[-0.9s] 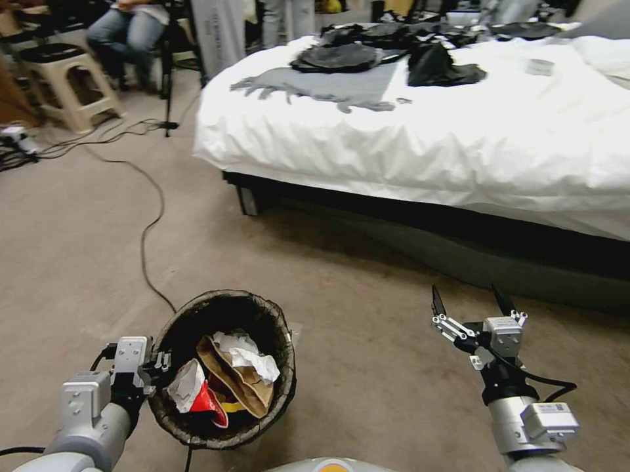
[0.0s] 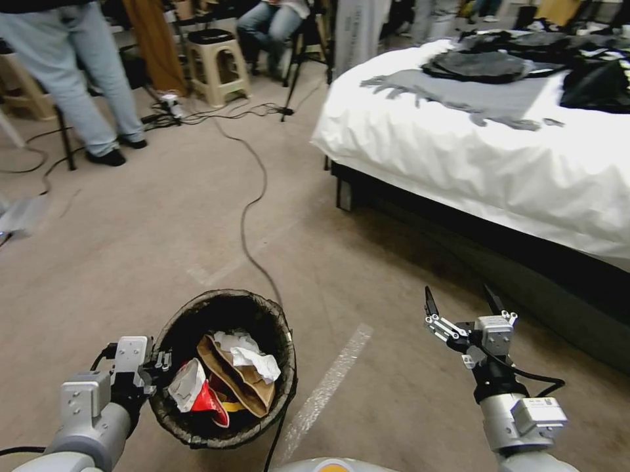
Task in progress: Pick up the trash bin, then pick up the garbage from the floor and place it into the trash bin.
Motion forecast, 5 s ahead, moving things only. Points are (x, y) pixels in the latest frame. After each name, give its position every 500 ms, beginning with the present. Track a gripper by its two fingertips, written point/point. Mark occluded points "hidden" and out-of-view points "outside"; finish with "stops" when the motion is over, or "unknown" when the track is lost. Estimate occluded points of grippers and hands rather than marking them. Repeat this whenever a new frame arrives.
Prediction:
robot's left gripper: (168, 337)/(169, 337) (168, 337)/(169, 337) (169, 337)/(169, 337) (168, 335)/(168, 335) (167, 336)/(168, 336) (162, 345)/(163, 345) (162, 349)/(163, 349) (165, 341)/(166, 341) (166, 338)/(166, 338) (165, 339)/(166, 339) (174, 348)/(174, 348)
robot's right gripper: (484, 286)/(428, 289) (482, 288)/(427, 290) (482, 288)/(427, 291) (482, 289)/(427, 291) (480, 290)/(425, 292) (478, 291)/(424, 292) (478, 294)/(424, 294) (476, 296)/(422, 296) (472, 295)/(419, 296) (465, 294)/(413, 295) (454, 289)/(403, 291)

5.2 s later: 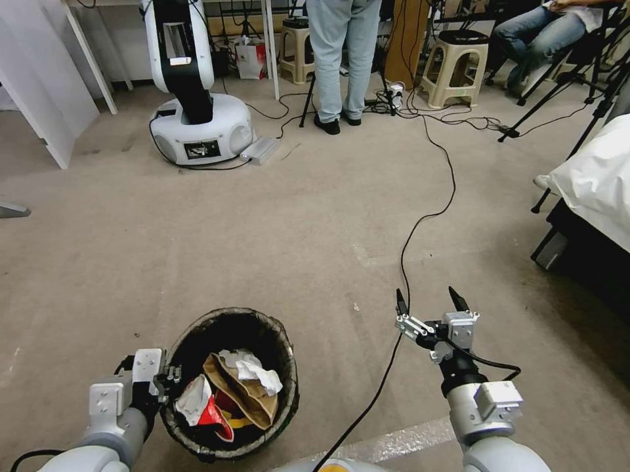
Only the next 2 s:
trash bin with black liner: (229, 384) (228, 390) (222, 380) (199, 387) (197, 386)
robot's left gripper: (176, 353)/(176, 353) (178, 360)/(183, 360) (162, 354)/(195, 352) (140, 344)/(192, 336) (83, 309)/(148, 293)
robot's right gripper: (450, 289)/(400, 291) (450, 291)/(400, 293) (448, 291)/(398, 293) (449, 290)/(399, 292) (470, 292)/(416, 294)

